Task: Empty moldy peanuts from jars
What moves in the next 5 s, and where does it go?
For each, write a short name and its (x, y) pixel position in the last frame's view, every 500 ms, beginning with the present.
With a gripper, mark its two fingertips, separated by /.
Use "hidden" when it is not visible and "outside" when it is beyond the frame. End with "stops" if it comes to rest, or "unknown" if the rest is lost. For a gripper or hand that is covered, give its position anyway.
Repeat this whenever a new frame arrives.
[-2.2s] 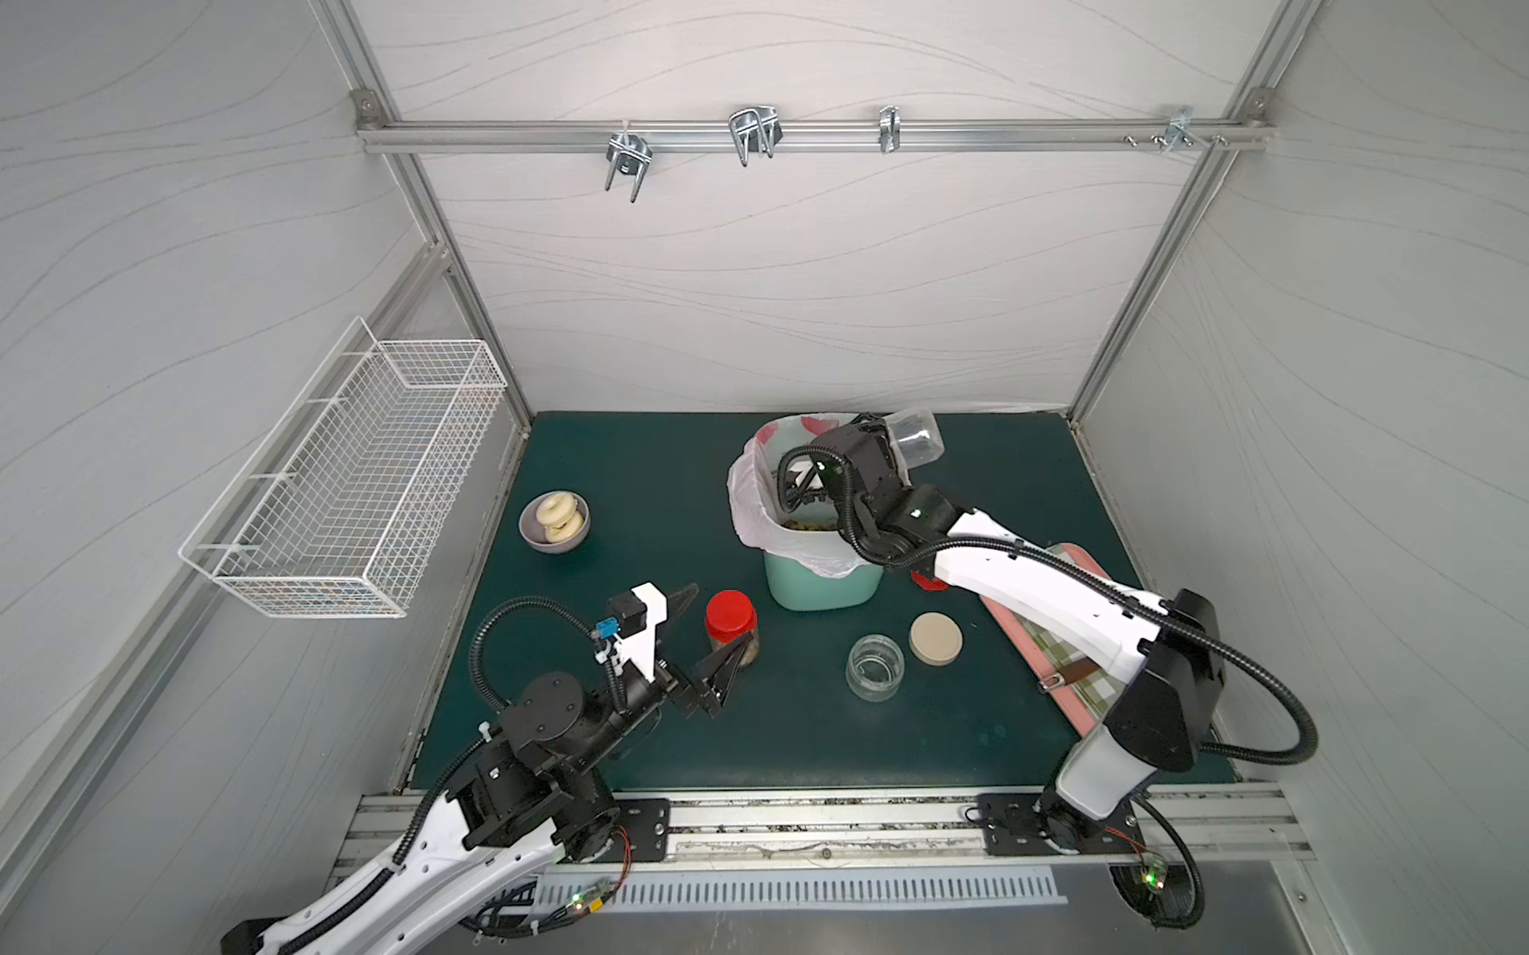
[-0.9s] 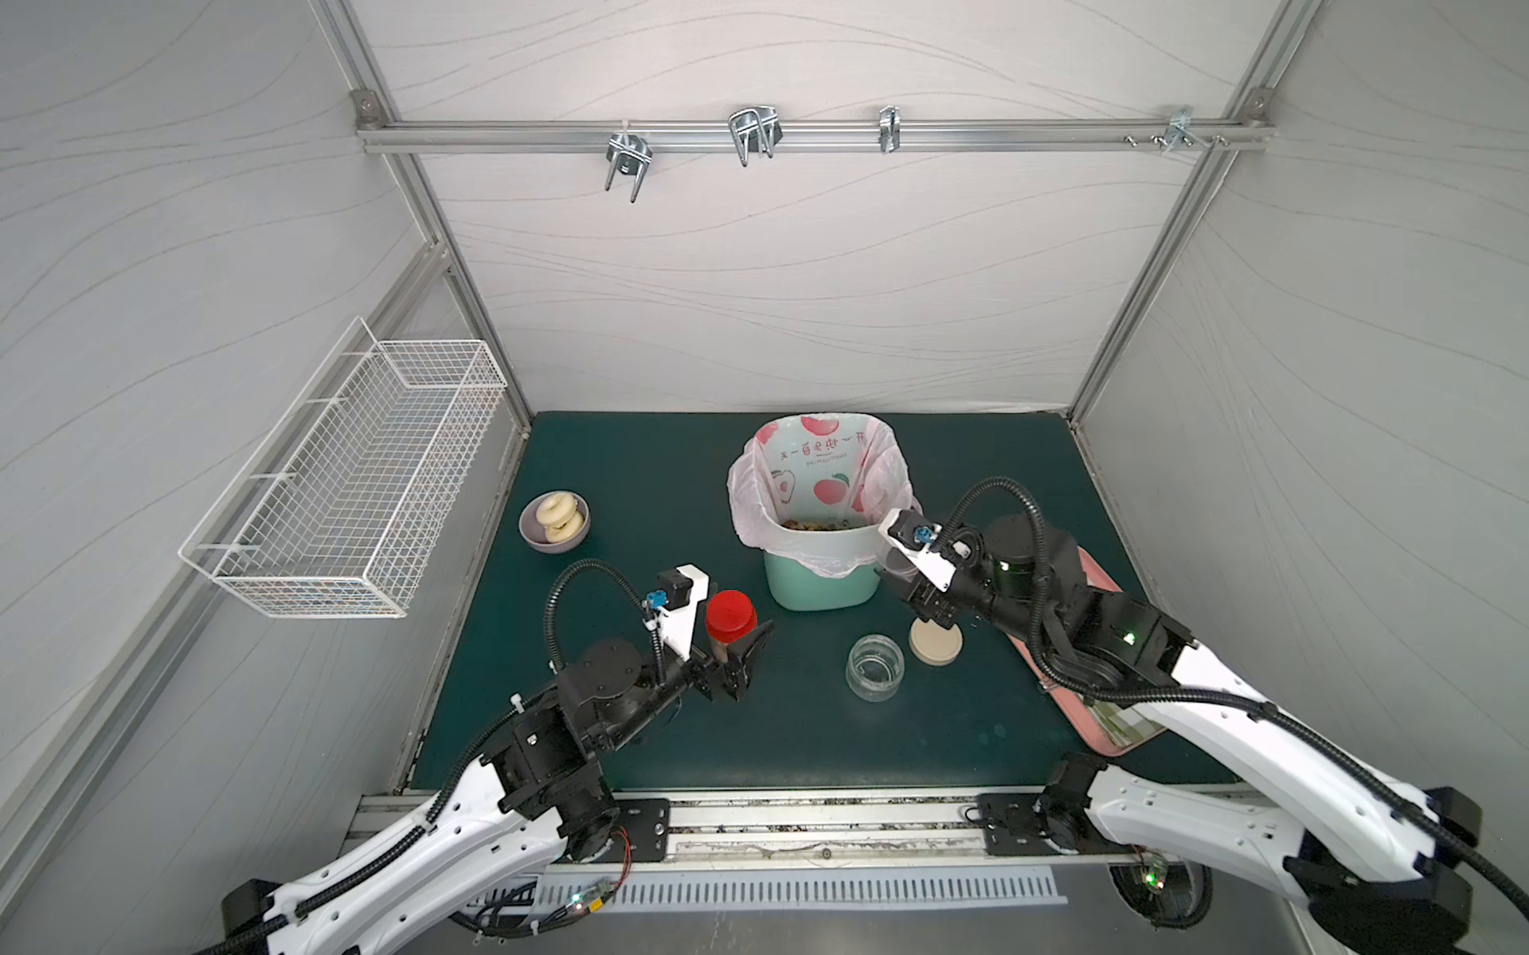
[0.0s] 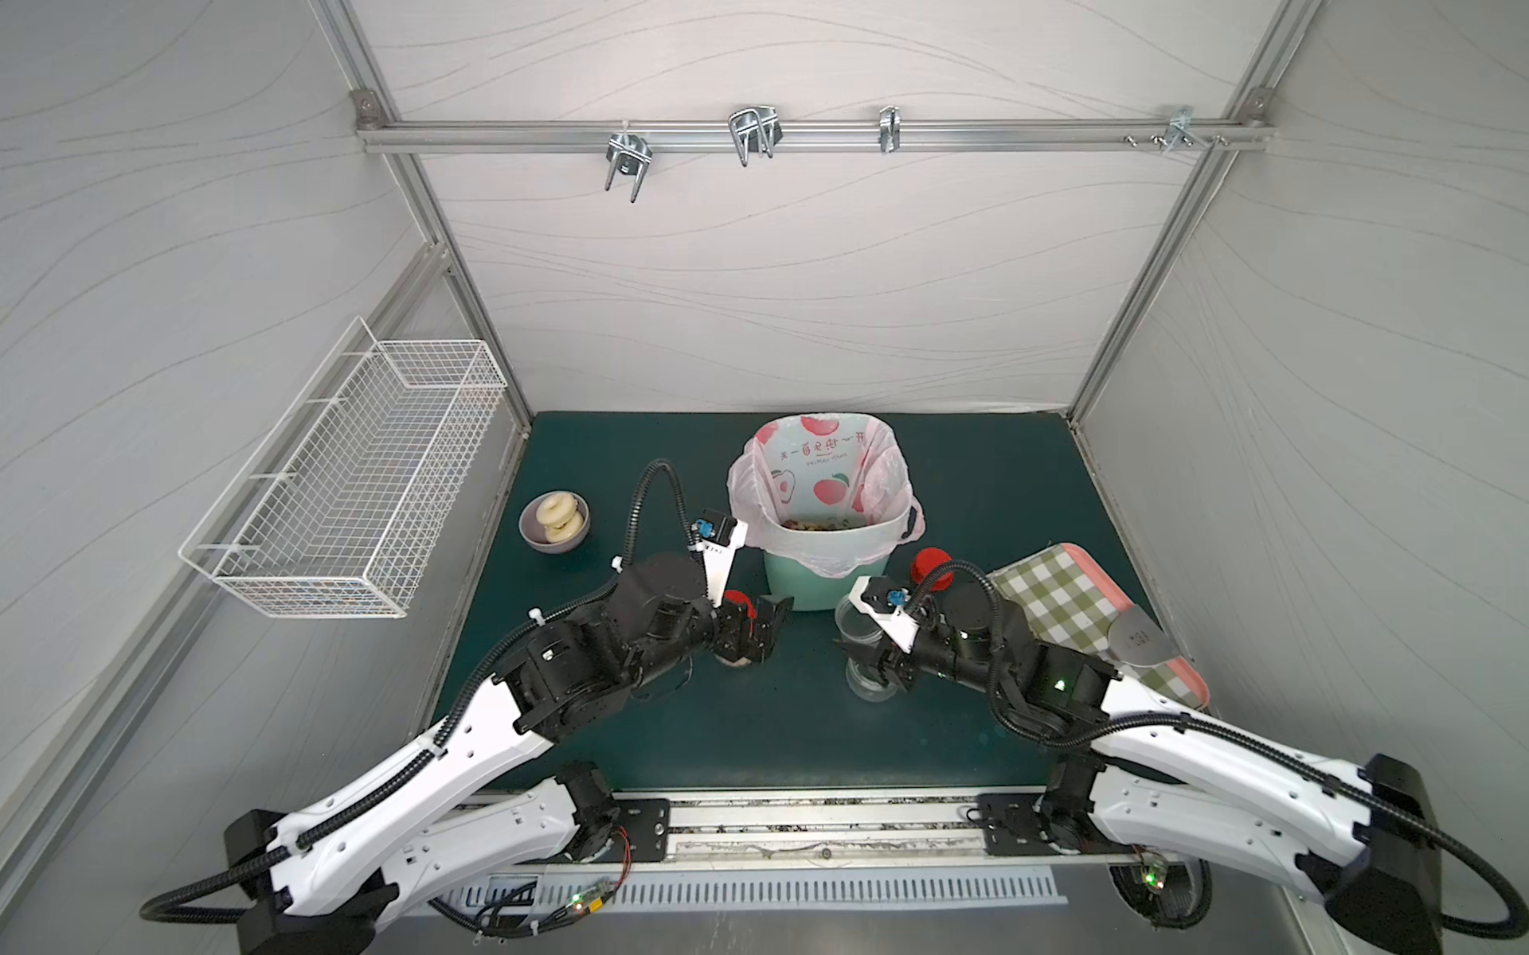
empty clear jar: (863, 621) (853, 622) (849, 619) (845, 615) (843, 614) (828, 619) (809, 626) (803, 643) (807, 655) stops
left gripper: (764, 587)/(791, 604) (791, 588)/(810, 611) (825, 585)/(834, 625) (837, 586)/(840, 631) (839, 587)/(836, 633) (828, 593)/(812, 634) (819, 606)/(789, 639) (822, 624)/(778, 640) (832, 632)/(780, 644) stops
right gripper: (853, 609)/(863, 659) (843, 610)/(853, 658) (835, 607)/(846, 654) (829, 603)/(839, 651) (829, 599)/(839, 654) (865, 598)/(853, 640) (905, 606)/(880, 628) (925, 606)/(895, 623) stops

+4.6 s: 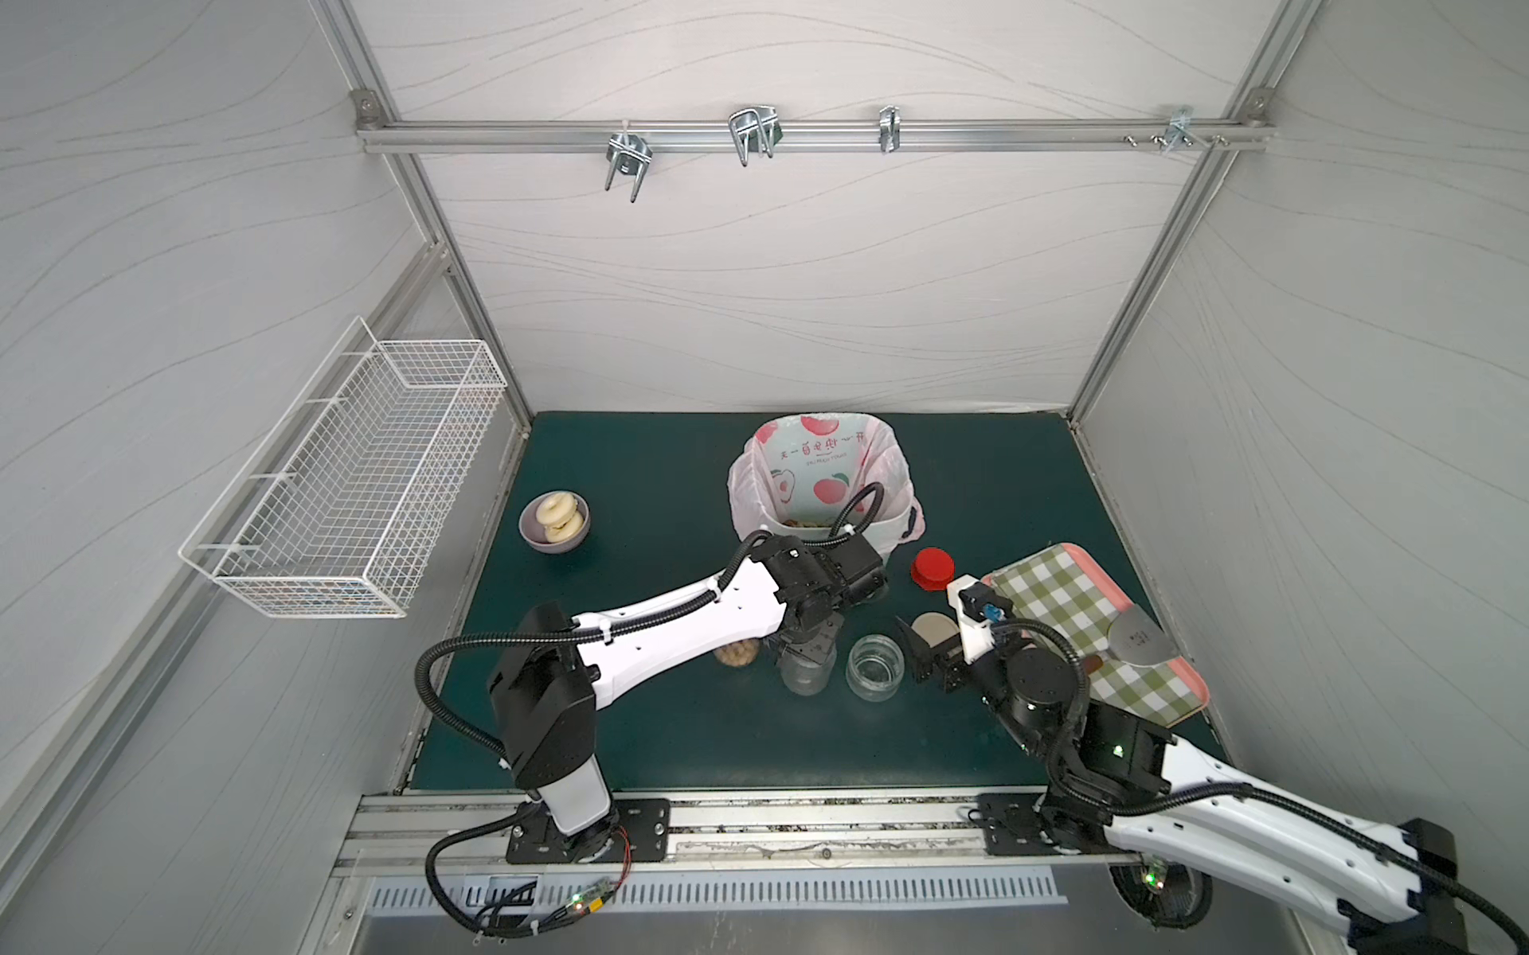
left gripper: (836, 633)/(781, 647) (836, 635)/(776, 647) (825, 619)/(783, 648) (814, 603)/(789, 649) (730, 588)/(718, 649) (683, 583)/(685, 640) (666, 583)/(674, 632) (653, 584)/(665, 625) (640, 585)/(656, 617) stops
right gripper: (927, 602)/(898, 621) (927, 602)/(898, 621) (925, 601)/(896, 620) (923, 599)/(894, 619) (930, 595)/(901, 609) (947, 589)/(915, 591) (901, 593)/(870, 600) (839, 600)/(811, 616) (777, 607)/(752, 632) (742, 602)/(721, 642) (718, 604)/(708, 653)

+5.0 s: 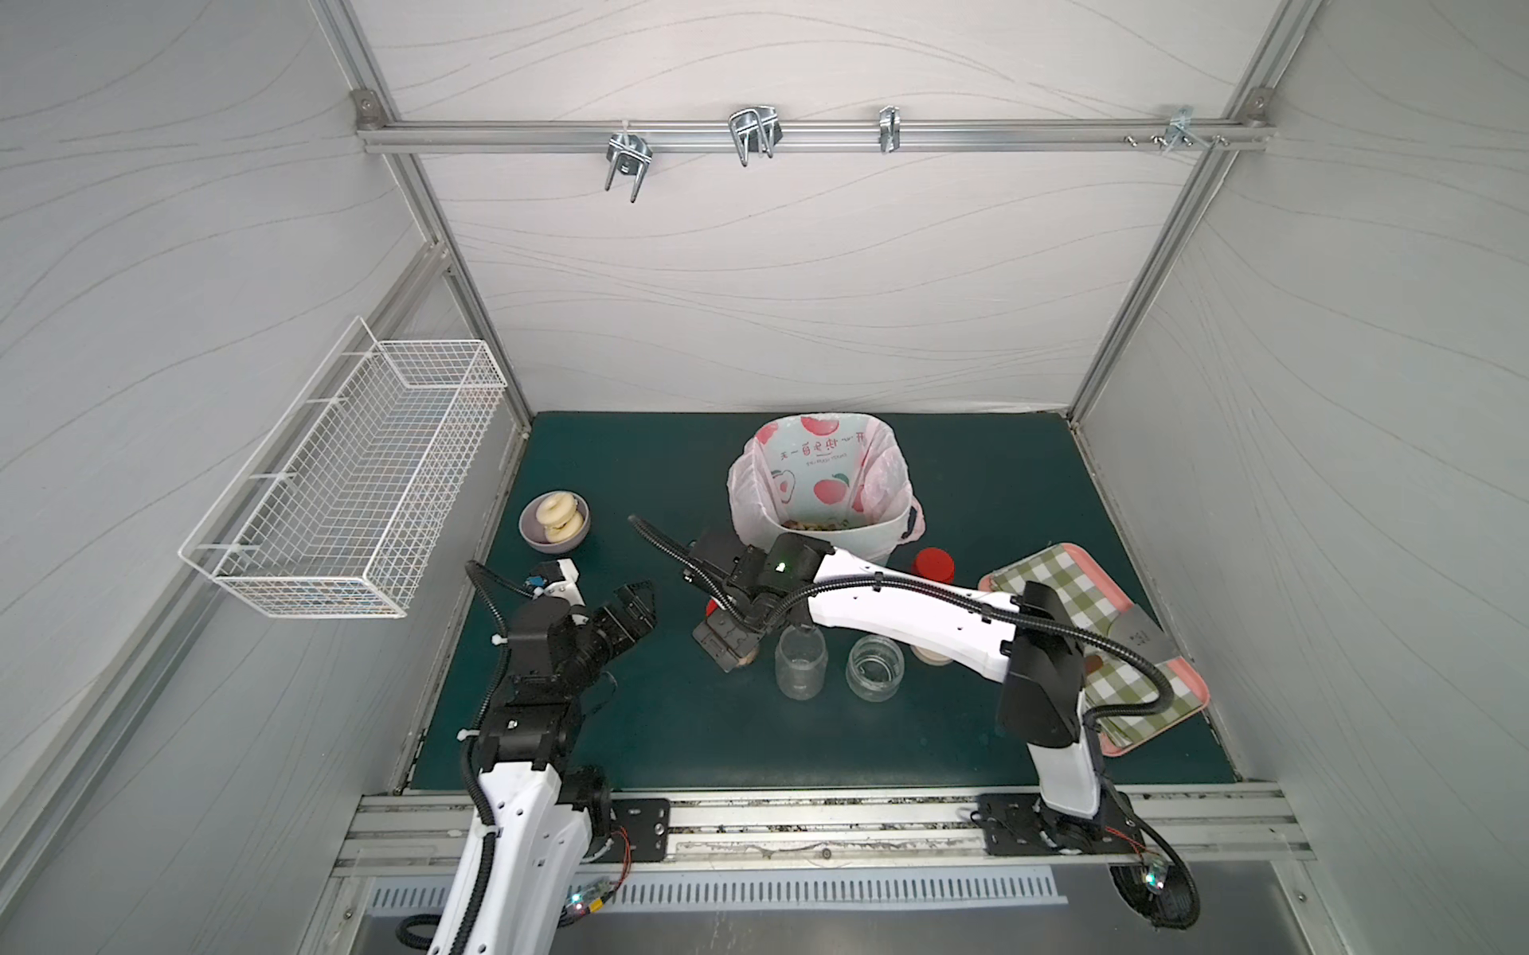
jar of peanuts: (733, 630) (733, 630) (733, 630) (732, 625) (787, 617) (839, 614) (847, 619) (828, 633) (806, 635) stops
red lid: (731, 614) hidden hidden (732, 603) (798, 586) (854, 578) (864, 583) (844, 597) (822, 603) stops
left gripper: (638, 585)/(655, 616) (638, 583)/(655, 616) (641, 584)/(655, 619) (648, 583)/(657, 623) (682, 591)/(712, 622) (745, 625)/(792, 651) (784, 643)/(832, 671) (786, 649)/(838, 678) (780, 649)/(834, 676) (779, 647)/(832, 674) (772, 640)/(824, 664)
right gripper: (717, 604)/(707, 654) (710, 606)/(710, 664) (710, 609)/(719, 660) (715, 604)/(729, 649) (779, 590)/(786, 632) (838, 581)/(835, 622) (849, 586)/(842, 627) (830, 600)/(825, 643) (812, 606)/(805, 646) (808, 606)/(801, 649) (807, 603)/(808, 660)

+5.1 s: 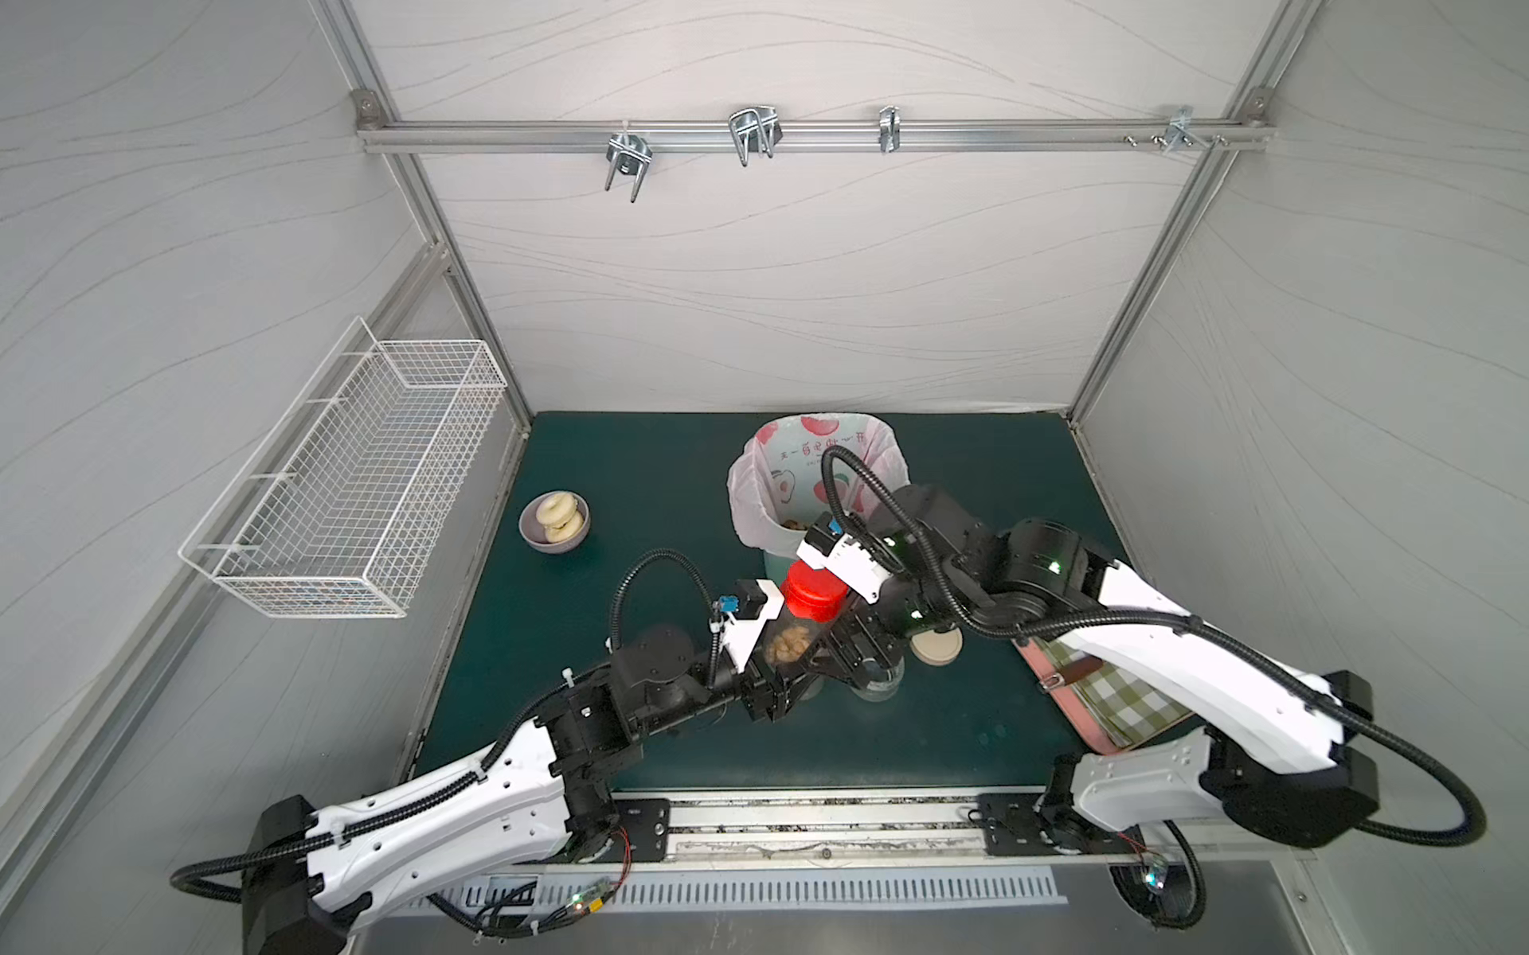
jar of peanuts: (800, 626) (784, 613) (774, 603) (768, 599) (764, 599) (763, 599) (764, 604) (772, 614) stops
red lid: (815, 590) (790, 577) (775, 566) (768, 561) (763, 561) (761, 562) (760, 568) (769, 578) (772, 583) (781, 579) (793, 563)
left gripper: (769, 637)/(822, 661) (756, 628)/(815, 648) (748, 619)/(810, 637) (743, 616)/(805, 633) (741, 616)/(803, 633) (739, 616)/(803, 633) (738, 621)/(803, 640) (743, 633)/(805, 657) stops
right gripper: (807, 602)/(810, 664) (835, 582)/(823, 631) (825, 553)/(799, 597) (784, 537)/(753, 579) (759, 540)/(732, 575) (754, 541)/(727, 573) (762, 540)/(733, 578) (767, 544)/(757, 587) (762, 549)/(767, 594) (768, 546)/(777, 588) (785, 528)/(787, 570)

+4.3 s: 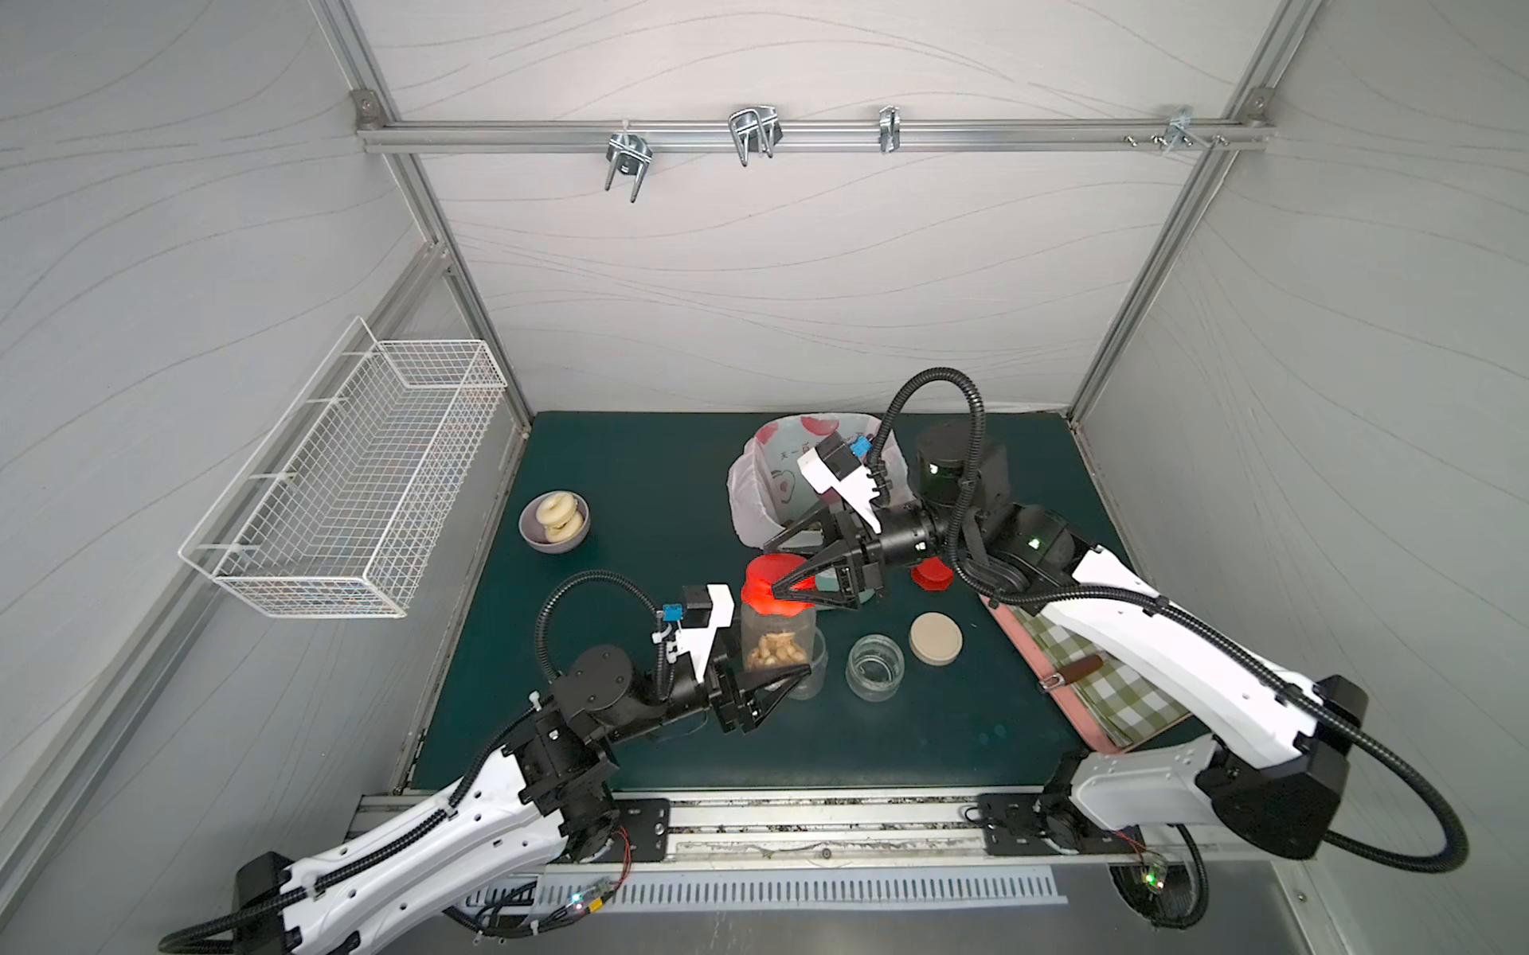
jar of peanuts: (776, 621) (775, 615) (773, 610) (772, 604) (771, 602) (770, 601) (769, 599) (763, 596) (755, 592) stops
red lid: (776, 585) (789, 568) (802, 552) (815, 535) (850, 541) (886, 548) (922, 554) (944, 576) (963, 596) (971, 609) (982, 617)
left gripper: (745, 640)/(810, 668) (745, 634)/(809, 661) (744, 629)/(808, 654) (743, 623)/(807, 647) (742, 622)/(806, 645) (741, 620)/(804, 642) (741, 618)/(803, 640) (734, 615)/(797, 634) (727, 611)/(790, 628) stops
right gripper: (762, 552)/(774, 594) (780, 534)/(784, 576) (797, 516)/(793, 558) (815, 499)/(803, 540) (852, 509)/(836, 544) (889, 518)/(870, 549) (927, 528)/(903, 554) (952, 554)/(923, 576) (974, 577)/(939, 594) (989, 592)/(947, 603) (1001, 602)/(962, 610)

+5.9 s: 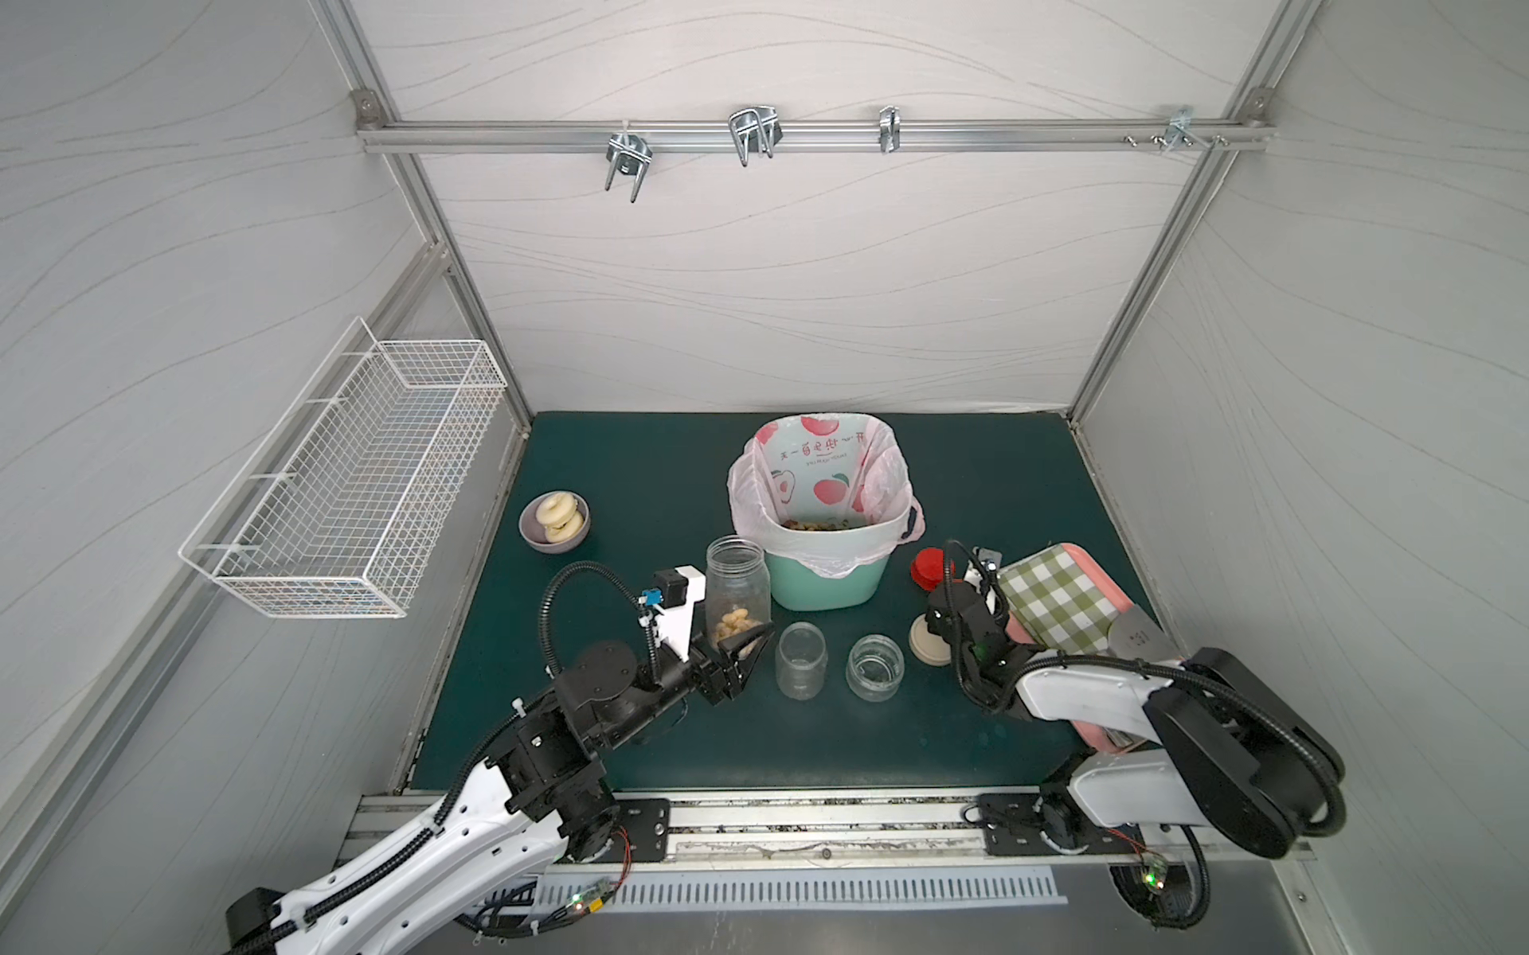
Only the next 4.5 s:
right gripper: (968, 590)/(927, 602) (960, 570)/(918, 584) (959, 563)/(914, 580) (960, 561)/(914, 580) (959, 557)/(917, 576) (956, 567)/(921, 584) (936, 572)/(906, 592) (900, 583)/(871, 618) (847, 581)/(830, 627) (800, 559)/(774, 621)

